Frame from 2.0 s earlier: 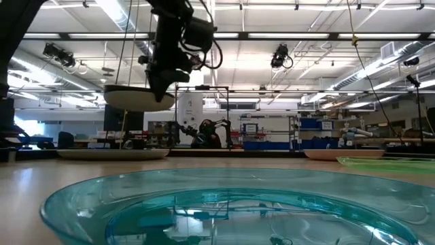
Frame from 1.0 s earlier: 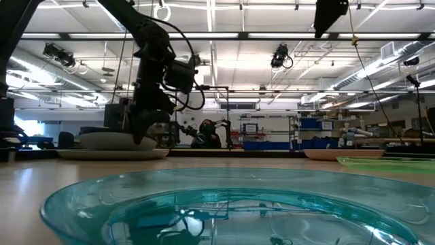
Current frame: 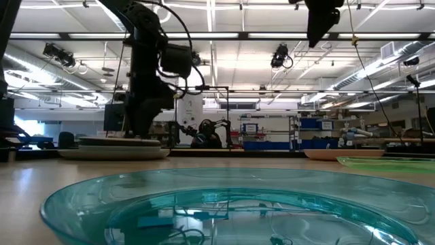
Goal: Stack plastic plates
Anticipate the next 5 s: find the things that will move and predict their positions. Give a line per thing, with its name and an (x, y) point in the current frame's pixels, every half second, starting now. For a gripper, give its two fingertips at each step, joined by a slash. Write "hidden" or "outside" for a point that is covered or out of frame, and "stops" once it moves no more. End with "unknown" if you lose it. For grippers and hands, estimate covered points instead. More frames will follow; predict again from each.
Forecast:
peach plate: (344, 154) (344, 154) (344, 154) (344, 154) (344, 153) (345, 152) (346, 150) (283, 134) (174, 110) (142, 109) (124, 112)
robot's left gripper: (137, 136)/(144, 139) (117, 123)/(127, 125) (129, 121)/(140, 121) (168, 75)/(178, 67) (202, 23)/(208, 8) outside outside (144, 7)/outside (100, 19)/(103, 1) (92, 16)/outside (96, 17)/outside
robot's right gripper: (309, 42)/(311, 48) (302, 42)/(304, 48) (305, 72)/(309, 76) (313, 105)/(320, 104) (323, 130)/(332, 129) (320, 156)/(329, 153) (327, 162)/(328, 161) (271, 125)/(271, 125) (184, 110)/(183, 110) (146, 126)/(146, 126) (129, 123)/(129, 123)

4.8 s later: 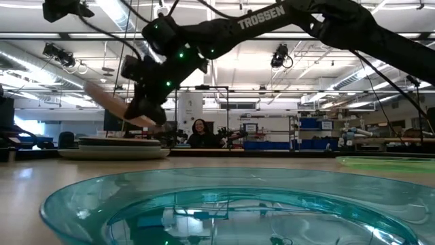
peach plate: (122, 108) (126, 118) (125, 125) (123, 131) (123, 135) stops
translucent green plate: (397, 165) (397, 165) (397, 165) (397, 165) (397, 165) (397, 165) (397, 165) (398, 165) (398, 164) (366, 154) (299, 121)
robot's left gripper: (95, 16)/outside (98, 19)/outside (107, 11)/outside (107, 30)/(113, 13) (105, 40)/(112, 28) (142, 15)/outside outside outside outside outside outside
robot's right gripper: (126, 117)/(126, 116) (133, 126)/(133, 126) (130, 124)/(131, 121) (151, 111)/(154, 107) (220, 91)/(229, 93) (287, 113)/(299, 109) (346, 142)/(357, 136) (348, 167)/(359, 161) (363, 173)/(370, 168) (355, 165)/(355, 164) (301, 110)/(301, 110)

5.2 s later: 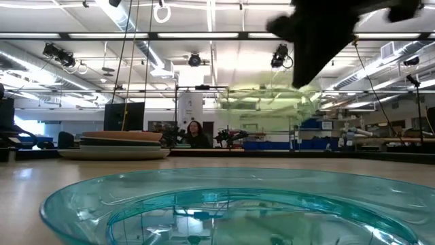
translucent green plate: (268, 103) (261, 46) (253, 38) (267, 67) (254, 75) (239, 204) (215, 212) stops
translucent blue plate: (255, 215) (255, 215) (255, 215) (255, 215) (255, 215) (240, 216) (215, 217) stops
robot's right gripper: (300, 88)/(300, 88) (331, 36)/(330, 35) (384, 53)/(382, 52) (410, 95)/(408, 94) outside/(434, 102) (391, 171)/(369, 160) outside/(403, 36) outside outside outside outside

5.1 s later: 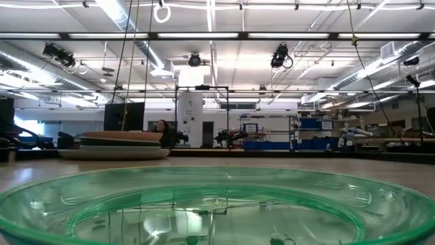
translucent green plate: (215, 212) (215, 212) (215, 212) (215, 212) (215, 212) (215, 212) (214, 212) (210, 212) (209, 212) (209, 212) (228, 215)
translucent blue plate: (215, 217) (215, 217) (215, 217) (215, 217) (215, 217) (215, 217) (214, 217) (210, 217) (209, 217) (209, 217) (228, 220)
translucent pink plate: hidden hidden hidden hidden (262, 53) (200, 71) (206, 86) (193, 121) (209, 206) (209, 206) (228, 209)
robot's left gripper: outside outside outside outside outside outside outside outside (124, 63)/outside (122, 174)/(154, 142) (126, 205)/(159, 169)
robot's right gripper: outside outside outside outside (406, 20)/(403, 21) outside (361, 96)/(354, 95) (385, 101)/(348, 93) outside outside outside

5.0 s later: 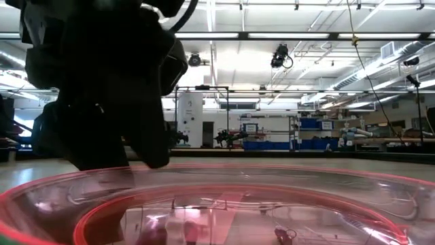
translucent green plate: (228, 215) (261, 188) (217, 112) (157, 102) (130, 102) (131, 127) (127, 134) (126, 133) (125, 135) stops
translucent blue plate: (228, 220) (261, 192) (217, 114) (156, 102) (129, 102) (131, 128) (127, 135) (126, 134) (125, 135) stops
translucent pink plate: (228, 209) (261, 183) (218, 111) (158, 100) (130, 100) (131, 125) (127, 133) (126, 131) (125, 133) stops
robot's left gripper: (126, 205)/(159, 169) (171, 187)/(172, 186) (178, 98)/(178, 97) (135, 87)/(136, 87) (104, 82)/(104, 82) (100, 123)/(101, 123) (96, 134)/(96, 134) (96, 135)/(97, 135) (97, 134)/(107, 127) (114, 120)/(126, 110) (126, 92)/(130, 87)
robot's right gripper: outside outside/(413, 8) outside/(417, 24) outside outside outside outside outside outside outside/(431, 46) (348, 51)/(348, 51)

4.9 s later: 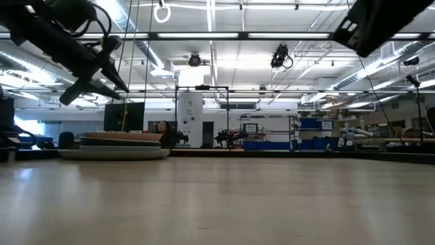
robot's left gripper: (123, 99)/(130, 92) (131, 63)/(131, 63) (123, 15)/(123, 15) outside outside outside outside (115, 34)/(113, 33) (103, 42)/(101, 41) (100, 43)/(99, 41) (101, 45)/(99, 43)
robot's right gripper: (369, 52)/(365, 55) (264, 39)/(264, 39) outside (285, 26)/(285, 26) (314, 19)/(314, 19) outside/(358, 0) (351, 14)/(350, 16) (347, 32)/(346, 33) (349, 31)/(348, 33) (339, 53)/(338, 54) (341, 71)/(340, 71)

